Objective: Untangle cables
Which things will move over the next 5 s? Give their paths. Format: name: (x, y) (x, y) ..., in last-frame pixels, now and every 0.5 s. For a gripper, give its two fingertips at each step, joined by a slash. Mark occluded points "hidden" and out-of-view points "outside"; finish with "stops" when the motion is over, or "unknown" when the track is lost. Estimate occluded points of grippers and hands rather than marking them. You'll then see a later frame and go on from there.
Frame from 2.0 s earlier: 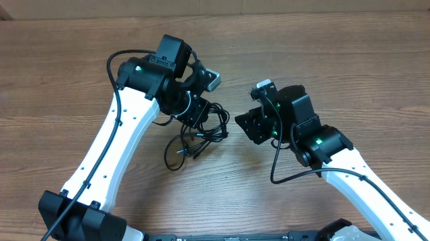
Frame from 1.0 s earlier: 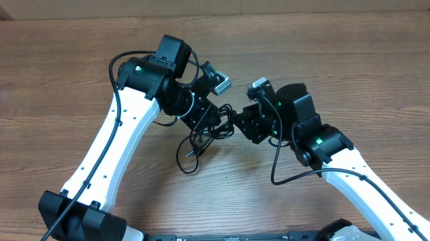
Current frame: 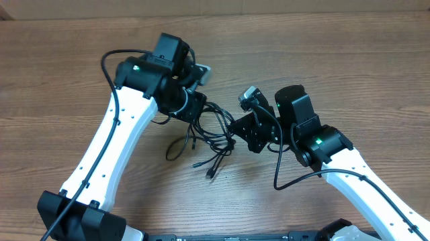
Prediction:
thin black cable with silver plug: (205, 139) (196, 142) (190, 145) (201, 147) (206, 145) (210, 142) (214, 139) (198, 139) (177, 139) (190, 144) (207, 137)
coiled black USB cable: (215, 132) (208, 130) (204, 130) (214, 136) (218, 135) (220, 131) (223, 128) (211, 127) (196, 127) (207, 132) (221, 122)
robot's left gripper: (197, 113)/(197, 113) (191, 112)/(191, 112) (204, 125)/(204, 125) (214, 129)/(214, 129) (210, 121)/(210, 121) (198, 115)/(198, 115) (198, 116)/(198, 116) (201, 119)/(201, 119) (194, 124)/(194, 124) (199, 132)/(199, 132) (217, 114)/(217, 114)
robot's right gripper: (231, 126)/(231, 126) (239, 119)/(245, 116) (226, 136)/(236, 120) (229, 130)/(229, 130) (231, 130)/(231, 130) (237, 124)/(237, 123) (249, 121)/(249, 121) (258, 127)/(258, 127) (256, 128)/(265, 129) (230, 148)/(238, 137) (221, 135)/(232, 132)

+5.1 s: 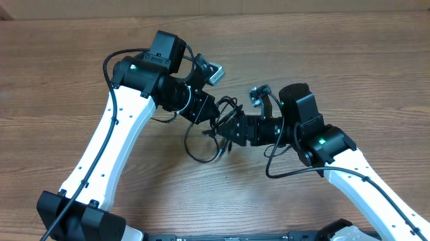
thin black cable with silver plug: (211, 135) (218, 138) (221, 135) (224, 130) (223, 125) (209, 121) (147, 115) (183, 123) (211, 127) (226, 127) (234, 131)
coiled black USB cable: (224, 119) (234, 122) (235, 123) (233, 123) (219, 120) (197, 117) (147, 111) (199, 114) (231, 119) (248, 118) (254, 125)
robot's left gripper: (218, 114)/(219, 114) (230, 118)/(230, 118) (241, 121)/(241, 121) (210, 120)/(210, 121) (181, 110)/(181, 110) (165, 104)/(165, 104) (150, 97)/(150, 97) (200, 106)/(200, 106) (223, 111)/(223, 111) (238, 107)/(238, 107) (248, 115)/(248, 115)
robot's right gripper: (220, 129)/(232, 129) (229, 114)/(240, 122) (240, 123)/(240, 123) (230, 111)/(230, 111) (251, 106)/(251, 106) (271, 105)/(271, 105) (279, 108)/(278, 110) (277, 106)/(283, 126) (278, 109)/(286, 132) (275, 105)/(283, 133) (274, 119)/(274, 120)

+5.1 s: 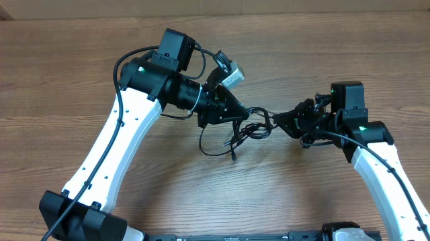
thin black cable with silver plug: (236, 132) (234, 133) (227, 138) (227, 148) (235, 154) (239, 155) (240, 156) stops
coiled black USB cable: (255, 127) (226, 123) (206, 119) (214, 120) (235, 121) (243, 121) (246, 122) (248, 119) (247, 112) (242, 107) (243, 96)
robot's left gripper: (248, 115)/(248, 115) (200, 110)/(200, 110) (164, 104)/(165, 104) (192, 108)/(192, 108) (230, 111)/(230, 111) (239, 113)/(239, 113) (246, 119)/(246, 119) (237, 117)/(246, 132) (217, 109)/(233, 121) (203, 96)/(214, 99) (208, 94)/(216, 97)
robot's right gripper: (275, 120)/(275, 120) (283, 129)/(283, 129) (291, 131)/(293, 134) (282, 120)/(300, 143) (263, 120)/(280, 129) (261, 122)/(266, 125) (264, 123)/(264, 123) (265, 113)/(265, 113) (259, 106)/(260, 106) (253, 102)/(253, 102) (254, 87)/(254, 87)

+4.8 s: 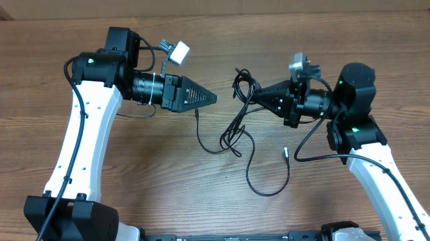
coiled black USB cable: (242, 102) (243, 93) (243, 94) (244, 94) (244, 95) (241, 99) (235, 105) (225, 118) (218, 125) (218, 126) (215, 123)
robot's left gripper: (208, 96)/(216, 98) (212, 91)/(219, 94) (224, 82)/(236, 83) (232, 85)/(247, 80) (244, 84)/(253, 81) (249, 81)/(249, 81) (238, 84)/(238, 84) (220, 112)/(220, 112) (217, 118)/(217, 118) (214, 118)/(215, 118) (196, 107)/(196, 107)
robot's right gripper: (253, 95)/(253, 95) (255, 83)/(255, 83) (255, 83)/(255, 83) (255, 83)/(255, 83) (255, 83)/(255, 83) (255, 85)/(255, 85) (251, 99)/(254, 92) (250, 119)/(263, 116) (231, 138)/(239, 130) (233, 135)/(233, 135) (232, 133)/(232, 133)

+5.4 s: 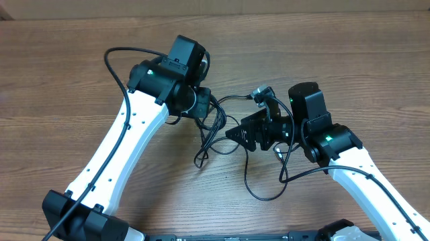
coiled black USB cable: (213, 121) (219, 124) (218, 123) (214, 119) (214, 125) (218, 127) (209, 123) (200, 119) (212, 123) (218, 125) (220, 125)
robot's left gripper: (198, 109)/(198, 109) (215, 114)/(215, 114) (209, 112)/(209, 112) (187, 108)/(187, 108) (194, 115)/(195, 115) (215, 118)/(215, 118) (207, 116)/(207, 116) (177, 107)/(177, 106) (193, 113)/(194, 113) (203, 113)/(204, 113) (209, 114)/(209, 114)
robot's right gripper: (228, 133)/(241, 122) (232, 125)/(237, 121) (235, 127)/(235, 127) (231, 130)/(231, 130) (230, 131)/(241, 123) (231, 128)/(231, 128) (231, 132)/(231, 132) (228, 137)/(231, 132) (228, 133)/(238, 121) (229, 131)/(237, 122) (228, 127)/(234, 119)

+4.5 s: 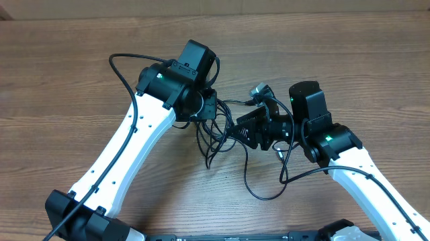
robot's left gripper: (203, 113)/(204, 113) (209, 114)/(209, 114) (214, 113)/(214, 113) (216, 112)/(216, 112) (224, 112)/(224, 112) (227, 112)/(227, 112) (230, 115)/(231, 115) (228, 114)/(228, 114) (228, 116)/(229, 116) (224, 114)/(225, 114) (221, 115)/(221, 115)
robot's right gripper: (229, 131)/(237, 122) (228, 127)/(234, 119) (227, 131)/(233, 123) (229, 135)/(238, 126) (230, 135)/(238, 128) (230, 135)/(238, 127) (232, 131)/(233, 131) (246, 129)/(246, 129) (272, 130)/(272, 130) (271, 126)/(289, 133) (248, 129)/(274, 133)

